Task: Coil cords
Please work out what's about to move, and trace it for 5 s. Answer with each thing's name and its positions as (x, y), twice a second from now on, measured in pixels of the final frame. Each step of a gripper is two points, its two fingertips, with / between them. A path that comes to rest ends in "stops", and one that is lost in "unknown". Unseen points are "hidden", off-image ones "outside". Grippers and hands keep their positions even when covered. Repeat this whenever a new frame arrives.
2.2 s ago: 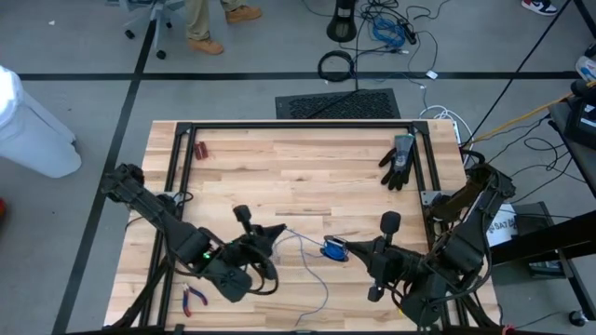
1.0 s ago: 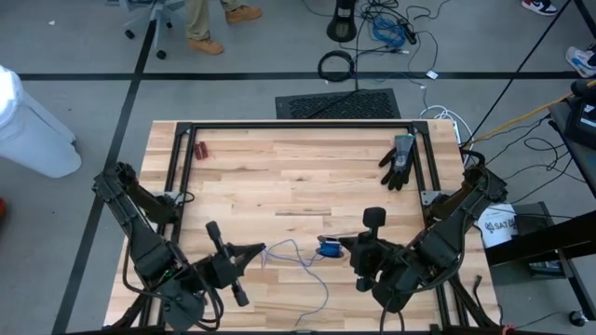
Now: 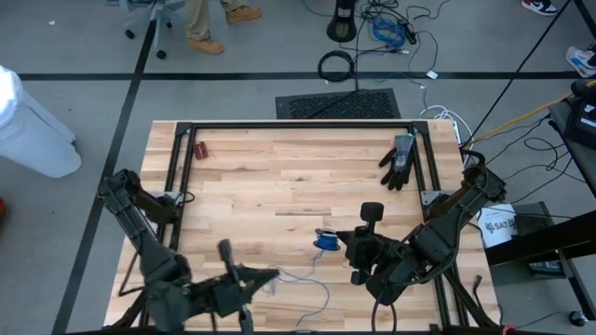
black spool of blue wire: (327, 240) (328, 242) (327, 239) (326, 237) (325, 229) (324, 214) (328, 201) (331, 221) (341, 243) (336, 246) (328, 265)
robot's left gripper: (279, 270)/(279, 270) (270, 261)/(270, 262) (269, 237)/(269, 237) (273, 231)/(273, 231) (298, 301)/(298, 301) (291, 234)/(294, 246) (283, 246)/(286, 267) (299, 256)/(301, 286) (304, 234)/(308, 258) (313, 244)/(315, 269) (311, 260)/(311, 286)
robot's right gripper: (337, 233)/(337, 233) (337, 235)/(337, 235) (338, 238)/(338, 238) (339, 241)/(339, 241) (334, 219)/(334, 219) (336, 207)/(336, 207) (337, 199)/(337, 199) (341, 215)/(341, 215) (351, 235)/(351, 235) (346, 240)/(346, 240) (335, 256)/(335, 256)

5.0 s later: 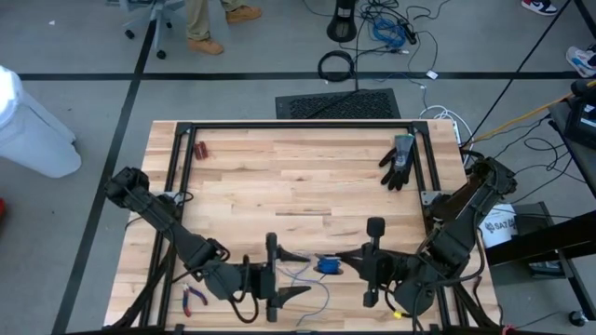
black spool of blue wire: (328, 265) (325, 266) (323, 266) (321, 266) (318, 266) (313, 264) (312, 265) (311, 266) (311, 268) (314, 269) (316, 271)
robot's left gripper: (311, 260)/(311, 286) (313, 265)/(312, 291) (313, 263)/(313, 278) (313, 267)/(313, 268) (307, 267)/(307, 267) (303, 270)/(303, 270) (303, 270)/(303, 270) (302, 272)/(302, 272) (303, 272)/(303, 272) (294, 263)/(296, 277) (297, 252)/(299, 266)
robot's right gripper: (335, 256)/(335, 256) (333, 257)/(333, 257) (330, 255)/(330, 255) (328, 255)/(328, 255) (333, 263)/(333, 255) (330, 269)/(330, 258) (322, 266)/(322, 258) (319, 264)/(319, 263) (317, 260)/(317, 260) (323, 257)/(323, 257) (328, 267)/(328, 267)

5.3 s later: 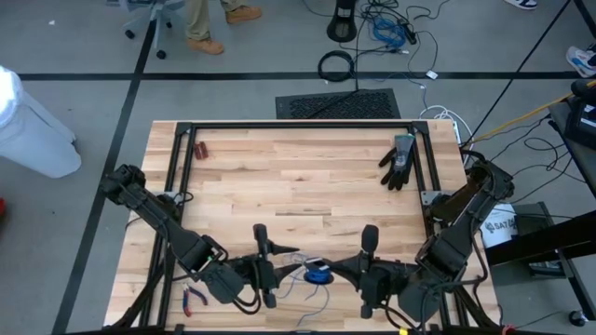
black spool of blue wire: (318, 272) (318, 270) (318, 264) (310, 250) (313, 255) (332, 274) (335, 275) (330, 264) (320, 246) (318, 232) (316, 223)
loose blue wire: (304, 287) (302, 286) (300, 285) (301, 284) (309, 285) (307, 287) (295, 280) (290, 282) (291, 284) (300, 287) (303, 291)
robot's left gripper: (300, 249)/(301, 264) (301, 255)/(301, 256) (292, 271)/(292, 271) (304, 287)/(304, 287) (319, 271)/(319, 271) (308, 257)/(308, 257) (273, 255)/(273, 255) (242, 257)/(242, 257) (257, 285)/(257, 285) (292, 300)/(292, 300) outside
robot's right gripper: (328, 267)/(328, 267) (328, 267)/(328, 267) (329, 257)/(329, 257) (319, 243)/(319, 243) (325, 255)/(325, 255) (346, 271)/(346, 271) (347, 269)/(347, 269) (340, 262)/(340, 262) (329, 239)/(329, 239) (326, 228)/(326, 228) (324, 221)/(324, 221)

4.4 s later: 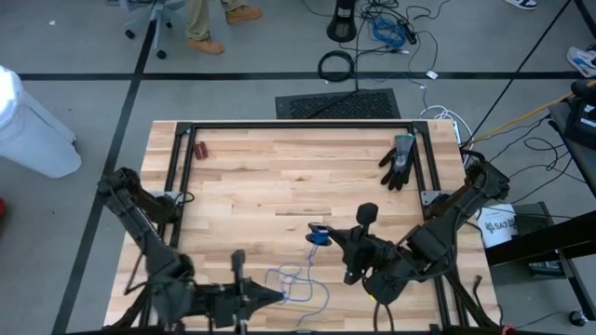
black spool of blue wire: (319, 234) (315, 223) (319, 223) (322, 221) (328, 221) (330, 225) (329, 231) (328, 233) (328, 237) (331, 248) (333, 253)
loose blue wire: (299, 286) (304, 291) (300, 292) (303, 280) (306, 275) (308, 277) (310, 279) (312, 281) (318, 279) (314, 274) (303, 272)
robot's left gripper: (285, 298)/(285, 298) outside outside (305, 323)/(304, 325) (303, 264)/(304, 281) (311, 264)/(313, 283) (318, 254)/(322, 273) (321, 253)/(324, 267) (326, 256)/(326, 256) (321, 232)/(321, 232) (284, 230)/(284, 230)
robot's right gripper: (328, 230)/(328, 230) (324, 221)/(324, 221) (328, 220)/(328, 220) (328, 218)/(328, 218) (341, 220)/(341, 220) (342, 223)/(342, 223) (340, 228)/(340, 228) (339, 231)/(339, 231) (338, 233)/(338, 233) (342, 245)/(342, 245) (346, 251)/(346, 251)

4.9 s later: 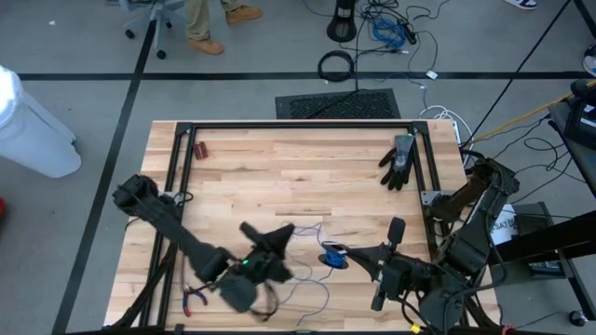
black spool of blue wire: (333, 255) (332, 244) (325, 223) (323, 212) (323, 217) (324, 237) (323, 254) (321, 270) (318, 283) stops
loose blue wire: (305, 271) (292, 276) (293, 277) (299, 270) (307, 266) (303, 279) (301, 289) (301, 296) (302, 302) stops
robot's left gripper: (293, 226)/(293, 226) (264, 246)/(265, 246) (268, 264)/(268, 264) (296, 301)/(296, 301) (314, 281)/(314, 282) (294, 278)/(295, 279) (295, 278)/(296, 288) (297, 273)/(299, 285) (301, 270)/(302, 281) (306, 268)/(307, 277) (308, 274)/(308, 276)
robot's right gripper: (346, 251)/(346, 251) (343, 239)/(343, 239) (334, 221)/(334, 221) (333, 202)/(333, 202) (336, 218)/(336, 218) (341, 231)/(341, 231) (332, 257)/(332, 257) (328, 269)/(328, 269) (327, 278)/(327, 278) stops

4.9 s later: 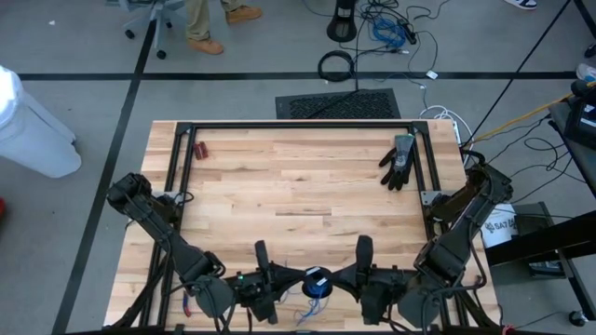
black spool of blue wire: (317, 283) (317, 284) (315, 271) (307, 248) (296, 233) (294, 239) (292, 246) (289, 260) (285, 276) (285, 269) (291, 252)
loose blue wire: (304, 304) (304, 306) (305, 300) (300, 289) (293, 283) (292, 282) (296, 280) (303, 280) (307, 288) (303, 296) (303, 293)
robot's left gripper: (307, 273)/(307, 274) (308, 275)/(308, 279) (306, 267)/(306, 268) (295, 241)/(295, 241) (285, 232)/(285, 232) (283, 238)/(283, 238) (282, 238)/(282, 238) (279, 260)/(279, 260) (269, 278)/(269, 278) (275, 255)/(275, 255) (281, 237)/(281, 237)
robot's right gripper: (326, 280)/(326, 280) (326, 280)/(326, 280) (327, 272)/(327, 270) (337, 263)/(339, 255) (299, 261)/(301, 252) (295, 258)/(298, 249) (293, 260)/(293, 259) (322, 249)/(322, 249) (316, 247)/(316, 247) (301, 279)/(301, 279) (307, 303)/(307, 303)

